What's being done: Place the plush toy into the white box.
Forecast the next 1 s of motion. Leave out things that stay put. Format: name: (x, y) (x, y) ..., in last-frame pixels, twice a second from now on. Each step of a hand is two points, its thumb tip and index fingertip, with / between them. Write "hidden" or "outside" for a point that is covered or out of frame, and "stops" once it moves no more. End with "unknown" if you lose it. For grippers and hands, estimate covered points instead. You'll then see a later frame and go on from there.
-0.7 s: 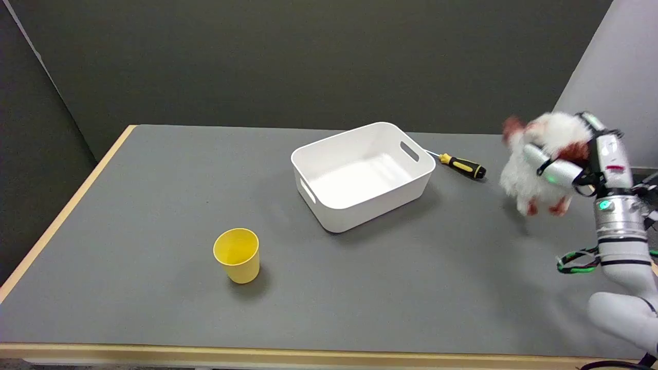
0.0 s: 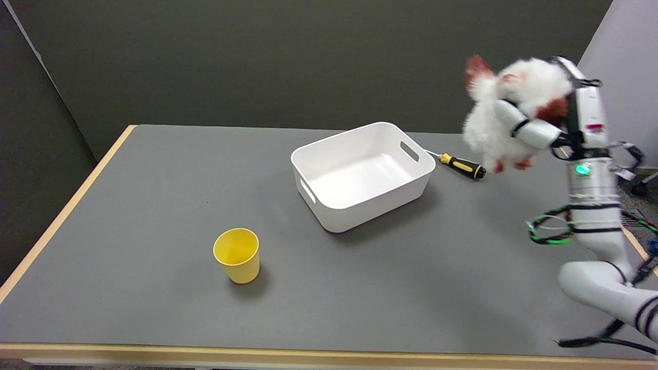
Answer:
white and red plush toy: (514, 112) (414, 108) (348, 157)
five-fingered robot hand: (500, 106)/(536, 67) (399, 101)/(428, 61) (340, 111)/(368, 59)

